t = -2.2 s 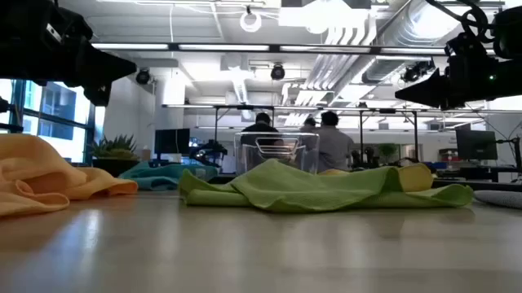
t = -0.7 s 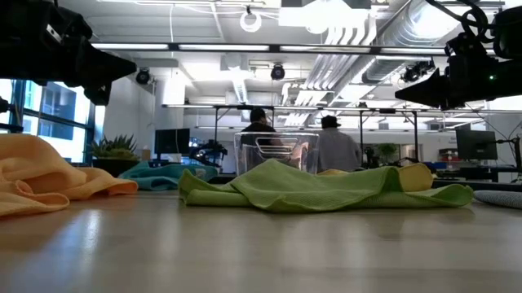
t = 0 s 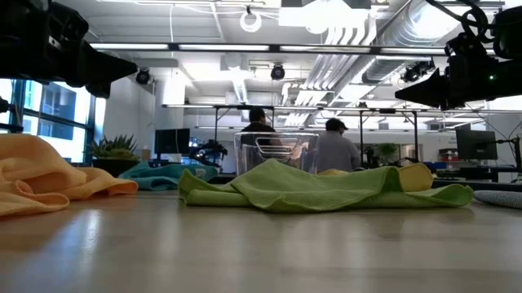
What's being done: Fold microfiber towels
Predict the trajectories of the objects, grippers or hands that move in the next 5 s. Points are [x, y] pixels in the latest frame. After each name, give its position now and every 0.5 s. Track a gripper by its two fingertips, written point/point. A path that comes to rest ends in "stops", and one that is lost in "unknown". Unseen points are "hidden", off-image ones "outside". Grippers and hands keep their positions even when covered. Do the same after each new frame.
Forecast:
green microfiber towel: [320, 190] [320, 190] [320, 190] [320, 190] [320, 190] [320, 190] [320, 190] [320, 190] [316, 171] [317, 155] [328, 143]
robot's left gripper: [136, 68]/[135, 68] [136, 68]/[136, 68] [136, 67]/[136, 67] [137, 68]/[137, 68] [137, 69]/[137, 69] [137, 69]/[137, 69] [136, 69]/[136, 69] [135, 68]/[135, 68] [134, 66]/[134, 66] [123, 57]/[122, 56] [128, 87]/[121, 83]
robot's right gripper: [394, 96]/[394, 96] [394, 86]/[394, 86] [408, 19]/[408, 19] [352, 42]/[352, 42] [324, 70]/[324, 70] [290, 116]/[290, 117] [281, 209]/[279, 197] [288, 207]/[288, 206] [286, 108]/[286, 108] [289, 43]/[289, 43] [296, 42]/[296, 42]

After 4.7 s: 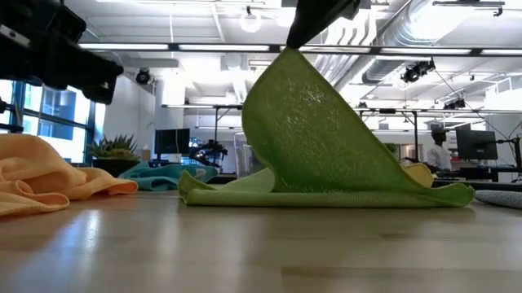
green microfiber towel: [320, 151] [333, 137] [331, 160] [329, 184] [328, 194] [328, 194] [328, 194] [324, 190] [301, 177] [282, 186] [292, 195]
robot's left gripper: [121, 74]/[116, 71] [129, 82]/[123, 79] [127, 81]/[124, 79] [127, 81]/[125, 80] [119, 87]/[119, 87] [151, 108]/[144, 105] [203, 150]/[193, 148] [215, 186]/[211, 188] [226, 113]/[226, 113] [188, 153]/[187, 151] [166, 158]/[148, 155]
robot's right gripper: [291, 49]/[291, 49] outside [337, 55]/[337, 55] [369, 114]/[372, 111] [343, 87]/[344, 87] [323, 104]/[323, 104] [320, 100]/[320, 100] [322, 99]/[322, 99] [346, 113]/[346, 113] [353, 133]/[353, 133] [349, 141]/[349, 141]

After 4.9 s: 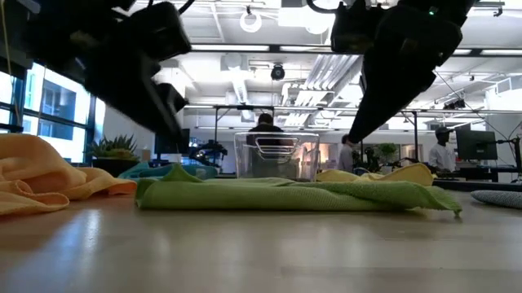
green microfiber towel: [292, 195] [292, 195] [284, 189] [291, 190] [299, 194] [299, 194] [299, 194] [299, 194] [295, 195] [271, 182] [271, 192]
robot's left gripper: [178, 144]/[165, 138] [183, 177]/[171, 178] [207, 138]/[207, 138] [204, 154]/[204, 154] [191, 169]/[191, 168] [197, 135]/[196, 124] [227, 166]/[225, 164] [238, 182]/[233, 184] [220, 194]/[216, 194] [213, 141]/[212, 141] [198, 140]/[183, 137]
robot's right gripper: [350, 142]/[350, 142] [344, 138]/[344, 138] [348, 140]/[348, 140] [353, 146]/[353, 146] [351, 146]/[351, 146] [369, 132]/[369, 132] [353, 123]/[353, 123] [351, 121]/[351, 121] [352, 120]/[352, 120] [358, 126]/[358, 126] [319, 151]/[319, 151]

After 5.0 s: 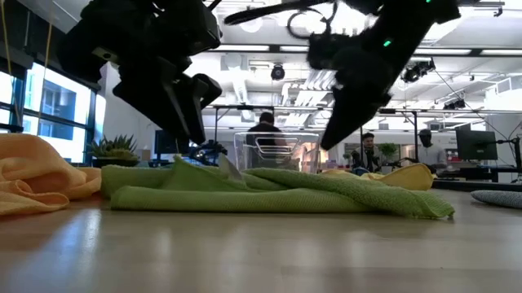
green microfiber towel: [271, 192] [271, 192] [301, 196] [324, 198] [328, 199] [328, 199] [320, 195] [311, 200] [302, 205] [299, 208] [297, 208]
robot's left gripper: [198, 140]/[183, 137] [178, 147]/[163, 146] [168, 160]/[162, 160] [210, 140]/[204, 136] [234, 176]/[227, 180] [230, 187]/[228, 188] [211, 148]/[211, 148] [119, 140]/[119, 140] [40, 150]/[5, 141] [196, 130]/[194, 129] [229, 187]/[229, 187]
robot's right gripper: [319, 151]/[319, 151] [309, 199]/[309, 199] [356, 199]/[356, 199] [369, 192]/[369, 192] [361, 190]/[361, 190] [359, 188]/[359, 188] [370, 187]/[370, 187] [377, 190]/[377, 190] [389, 192]/[389, 192] [366, 155]/[366, 155] [386, 186]/[386, 186]

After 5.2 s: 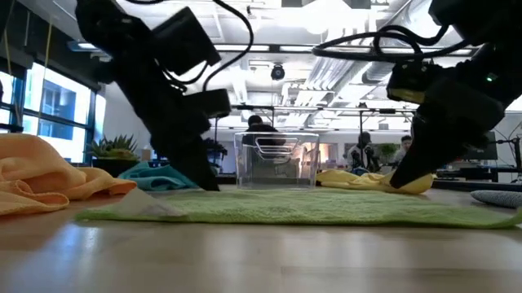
robot's left gripper: [215, 192]/[215, 192] [214, 144]/[214, 144] [236, 111]/[236, 111] [258, 98]/[258, 98] [270, 80]/[270, 80] [228, 124]/[228, 124] [215, 117]/[215, 117] [160, 112]/[160, 112] [157, 119]/[157, 119] [153, 127]/[153, 127] [156, 129]/[151, 127]
robot's right gripper: [393, 186]/[393, 186] [390, 176]/[390, 176] [374, 144]/[374, 144] [375, 145]/[375, 145] [358, 131]/[358, 131] [346, 121]/[346, 121] [335, 132]/[335, 132] [346, 156]/[346, 156] [379, 157]/[379, 157] [396, 126]/[396, 126] [487, 128]/[473, 132]

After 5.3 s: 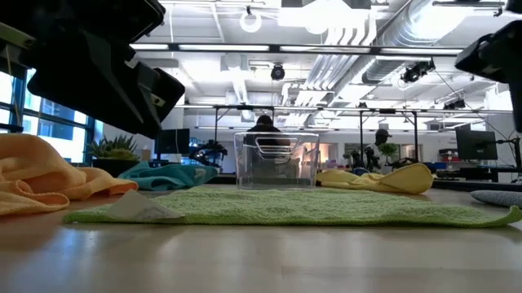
robot's left gripper: [156, 133]/[141, 129] [124, 137]/[87, 131] [119, 136]/[82, 129] [82, 157]/[36, 154] [93, 158]/[51, 156] [96, 187]/[53, 189] [105, 206]/[69, 213] [105, 205]/[103, 206] [112, 182]/[112, 182] [108, 183]/[108, 183] [115, 183]/[115, 183]
robot's right gripper: outside outside/[509, 175] outside/[498, 222] [495, 223]/[493, 222] [485, 220]/[484, 220] [481, 219]/[479, 218] [478, 217]/[477, 217] [471, 212]/[464, 209] [495, 179]/[452, 167] [519, 218]/[472, 202] [510, 236]/[500, 232]

